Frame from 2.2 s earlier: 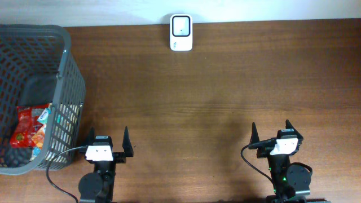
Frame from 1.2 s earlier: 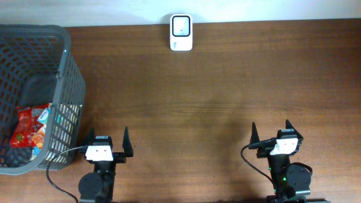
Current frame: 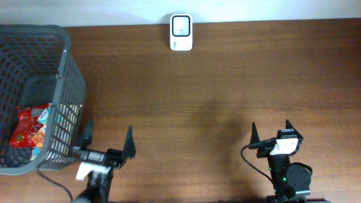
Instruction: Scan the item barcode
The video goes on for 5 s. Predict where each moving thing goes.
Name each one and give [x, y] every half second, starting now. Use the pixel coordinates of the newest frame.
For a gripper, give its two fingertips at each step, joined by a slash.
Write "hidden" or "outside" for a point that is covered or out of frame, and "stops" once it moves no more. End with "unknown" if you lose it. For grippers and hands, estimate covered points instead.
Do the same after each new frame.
orange tissue pack: [39, 136] [39, 136] [39, 136] [39, 136] hidden [26, 52] [97, 54] [171, 63] [217, 77] stops
robot's left gripper: [92, 118]/[127, 124] [72, 89]/[117, 103] outside/[17, 36] [2, 117]/[28, 92] [43, 145]/[62, 124] [28, 101]/[28, 101] [97, 39]/[98, 39] [188, 58]/[188, 58] [194, 66]/[216, 77] [30, 48]/[67, 37] [20, 117]/[40, 93]

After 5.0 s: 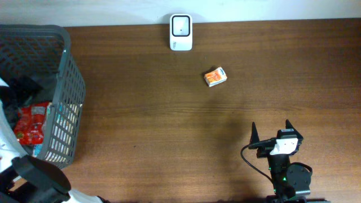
teal tissue pack: [50, 114] hidden hidden [48, 104] [61, 81] [134, 34] [194, 70] [197, 89] stops
robot's left gripper: [20, 117]/[40, 93] [54, 129]/[65, 115] [49, 117]/[57, 107] [49, 121]/[59, 105] [34, 90]/[34, 90] [143, 42]/[144, 42] [191, 83]/[202, 84] [148, 49]/[178, 44] outside/[20, 70] [20, 123]/[44, 103] [31, 132]/[45, 125]

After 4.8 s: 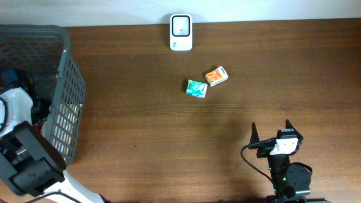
red snack bag: [27, 123] hidden [45, 93] [92, 86] [139, 78] [162, 91] stops
pale yellow snack bag: [53, 131] [53, 131] [53, 131] [53, 131] [53, 131] [53, 131] [53, 131] [53, 131] [53, 131] [53, 131] [42, 95]
robot's left gripper: [25, 132]/[50, 118] [36, 128]/[36, 128] [5, 49]/[5, 49] [131, 23]/[131, 23] [157, 59]/[157, 59] [156, 65]/[168, 66] [51, 25]/[85, 15] [16, 85]/[42, 64] [32, 134]/[56, 115] [55, 136]/[62, 130] [26, 81]/[26, 81]

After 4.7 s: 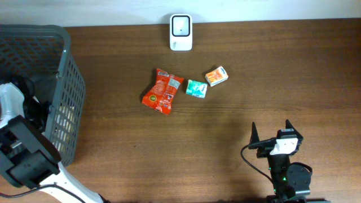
pale yellow snack bag: [53, 131] [35, 71] [71, 45] [137, 71] [130, 86] stops
robot's left gripper: [56, 131]/[56, 131] [5, 61]/[5, 61] [88, 28]/[88, 28] [139, 65]/[139, 65] [148, 70]/[160, 69] [120, 39]/[151, 36] [154, 57]/[182, 62] [167, 72]/[193, 76] [165, 73]/[191, 78] [165, 72]/[191, 77] [161, 69]/[187, 73]
robot's right gripper: [255, 123]/[285, 121] [255, 123]/[285, 121] [255, 123]/[285, 121] [255, 123]/[285, 121] [255, 123]/[285, 121] [255, 123]/[285, 121] [255, 123]/[285, 121] [255, 123]/[285, 121] [255, 123]/[285, 121] [233, 134]/[258, 117] [217, 118]/[232, 98]

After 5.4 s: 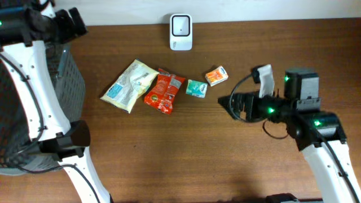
teal tissue pack: [197, 89] [197, 89] [196, 89] [196, 89] [194, 89] [190, 86] [190, 70] hidden hidden [194, 11] hidden
robot's left gripper: [56, 41]/[85, 27] [47, 39]/[76, 24] stops
robot's right gripper: [219, 102]/[239, 98] [197, 83]/[217, 76] [191, 86]/[205, 79] [193, 81]/[210, 75] [195, 92]/[205, 89] [193, 84]/[193, 84] [182, 69]/[182, 69] [179, 58]/[179, 58] [194, 26]/[194, 26] [193, 21]/[193, 21] [331, 28]/[331, 28]

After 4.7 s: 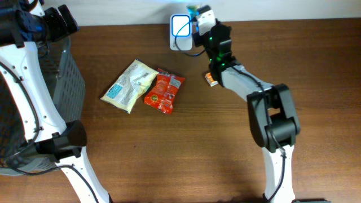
orange tissue pack: [217, 76] [217, 76] [217, 76] [217, 76] [217, 76] [217, 76] [217, 76] [217, 77] [214, 74] [199, 63] [181, 52]
robot's right gripper: [201, 15]/[201, 15] outside [344, 85]/[356, 92] outside [356, 119]/[356, 120] [356, 124]/[356, 125] outside [208, 63]/[225, 74] [219, 79]/[219, 79] [186, 54]/[186, 54] [182, 57]/[182, 57]

